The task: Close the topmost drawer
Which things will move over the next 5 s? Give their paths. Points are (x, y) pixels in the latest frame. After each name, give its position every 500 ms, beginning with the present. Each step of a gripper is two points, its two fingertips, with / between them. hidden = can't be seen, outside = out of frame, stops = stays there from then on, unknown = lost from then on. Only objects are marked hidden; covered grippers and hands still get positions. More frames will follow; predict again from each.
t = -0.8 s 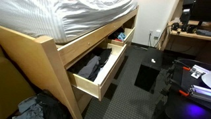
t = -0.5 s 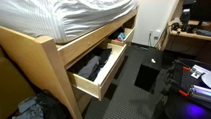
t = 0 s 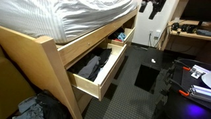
wooden drawer with dark clothes: (96, 67) (96, 67) (96, 67) (96, 67) (96, 67) (95, 67) (94, 67) (92, 66) (91, 66) (89, 65) (87, 64)
black two-finger gripper: (141, 12)/(151, 19) (127, 22)/(138, 27) (115, 32)/(127, 35) (122, 43)/(134, 44) (128, 54)/(140, 53) (128, 56)/(140, 55) (125, 56)/(135, 55) (120, 56)/(130, 55) (118, 54)/(128, 55) (115, 53)/(124, 54) (113, 52)/(122, 54)

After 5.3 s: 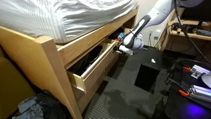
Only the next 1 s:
wooden drawer with dark clothes: (86, 63) (79, 61) (76, 59)
black two-finger gripper: (113, 53)/(121, 55) (99, 55)/(108, 57) (94, 57)/(103, 59)

